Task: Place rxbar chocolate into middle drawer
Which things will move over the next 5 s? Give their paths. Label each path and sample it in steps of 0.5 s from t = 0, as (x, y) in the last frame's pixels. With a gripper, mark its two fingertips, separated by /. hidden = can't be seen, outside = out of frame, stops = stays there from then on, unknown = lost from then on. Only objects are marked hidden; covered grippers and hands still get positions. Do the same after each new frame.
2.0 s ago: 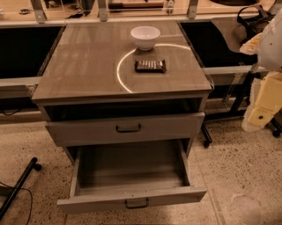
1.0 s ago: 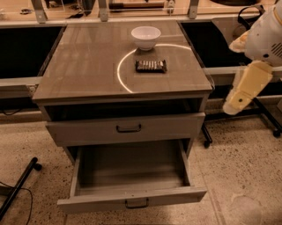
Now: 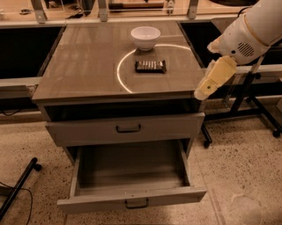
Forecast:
robot gripper with yellow fingers: (198, 96)/(200, 87) (191, 89)/(192, 80) (174, 82)/(176, 73) (159, 78)/(162, 69) (155, 77)/(158, 67) (150, 76)/(153, 66) (146, 78)/(149, 66) (144, 79)/(148, 66) (142, 76)/(145, 67) (143, 71)/(145, 64) (143, 69)/(145, 60)

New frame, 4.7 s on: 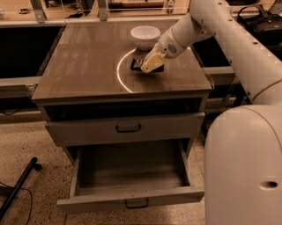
dark chocolate rxbar: (147, 65) (147, 65) (141, 76) (142, 82) (147, 96) (150, 114) (149, 135) (150, 138) (154, 149) (157, 156) (157, 160)
robot gripper with yellow fingers: (144, 69)/(145, 63) (142, 69)/(145, 59) (137, 80)/(139, 67) (138, 87)/(140, 73) (142, 102)/(143, 87) (145, 121)/(145, 105) (144, 141)/(145, 125) (146, 144)/(146, 129) (150, 154)/(151, 138) (152, 162)/(153, 148) (152, 167)/(153, 152)

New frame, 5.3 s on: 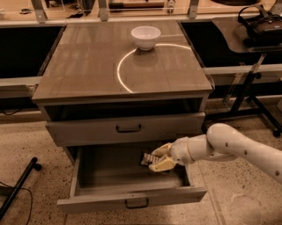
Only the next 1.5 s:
dark chocolate rxbar: (156, 162) (153, 167) stops
robot gripper with yellow fingers: (151, 168)/(153, 153) (148, 173)/(151, 160) (148, 171)/(152, 160) (149, 169)/(154, 158)

